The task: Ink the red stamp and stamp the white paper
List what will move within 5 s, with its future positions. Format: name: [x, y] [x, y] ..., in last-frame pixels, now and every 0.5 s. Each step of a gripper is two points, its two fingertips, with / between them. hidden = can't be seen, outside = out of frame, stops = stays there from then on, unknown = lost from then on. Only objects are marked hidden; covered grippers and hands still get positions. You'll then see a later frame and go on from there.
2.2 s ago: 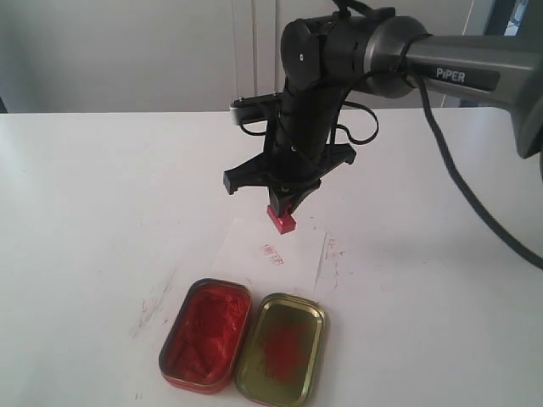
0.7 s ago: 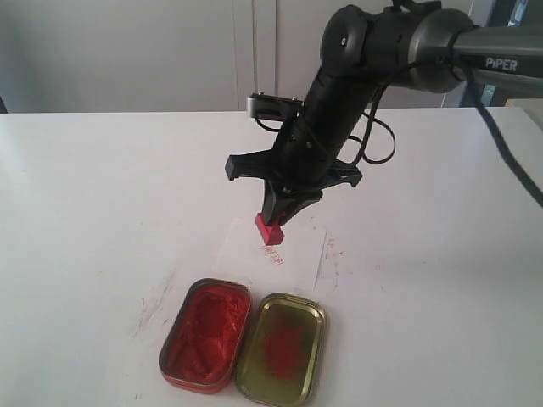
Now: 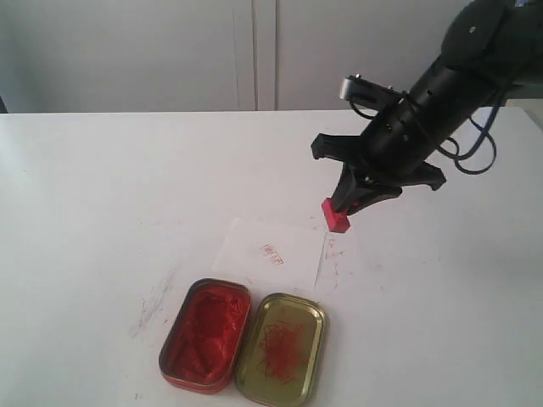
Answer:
red stamp: [341, 210] [374, 224] [366, 228] [356, 231] [352, 238] [355, 248] [359, 258] stops
robot's right gripper: [328, 212]/[336, 214] [361, 224]/[367, 228] [345, 218]/[351, 222] [336, 234]/[342, 238] [334, 237]/[339, 242] [335, 247]/[343, 255] [356, 240]/[380, 255] [375, 244]/[375, 244] [407, 239]/[407, 239] [469, 215]/[469, 215] [515, 191]/[516, 191]

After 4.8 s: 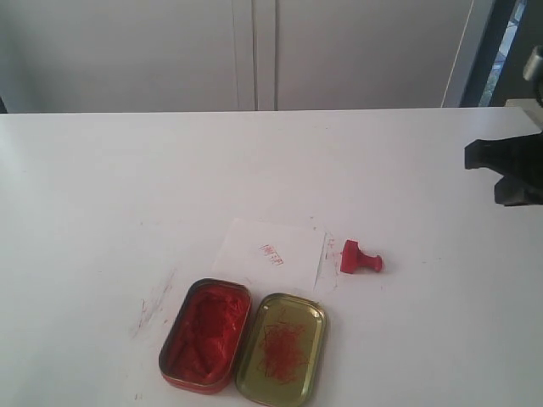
robot's right gripper: [494, 204]/[494, 204] outside outside outside outside outside outside outside stops

